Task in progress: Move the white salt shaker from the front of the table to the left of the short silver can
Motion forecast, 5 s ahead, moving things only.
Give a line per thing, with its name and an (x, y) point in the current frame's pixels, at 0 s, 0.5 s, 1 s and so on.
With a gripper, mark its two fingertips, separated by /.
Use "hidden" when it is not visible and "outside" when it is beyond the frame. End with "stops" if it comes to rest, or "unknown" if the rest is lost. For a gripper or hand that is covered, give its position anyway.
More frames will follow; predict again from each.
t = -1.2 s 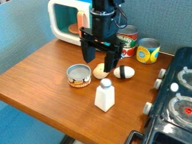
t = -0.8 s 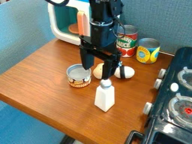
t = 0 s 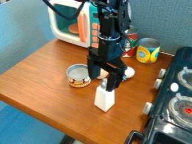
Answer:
white salt shaker with silver cap: (105, 96) (106, 97) (104, 99) (88, 76) (72, 53) (51, 46) (50, 52) (50, 58) (48, 60) (47, 61) (47, 62)
black robot gripper: (94, 78)/(110, 90) (100, 88)/(115, 99) (97, 91)/(109, 100) (79, 69)/(92, 76) (62, 48)/(76, 52) (43, 42)/(55, 46) (42, 47)/(54, 51) (43, 54)/(55, 57) (40, 55)/(52, 58) (39, 57)/(50, 60) (36, 49)/(49, 53)

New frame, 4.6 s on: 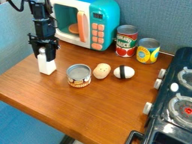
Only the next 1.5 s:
black robot gripper: (38, 58)/(49, 61) (35, 47)/(49, 50) (46, 32)/(61, 37) (86, 32)/(101, 38)

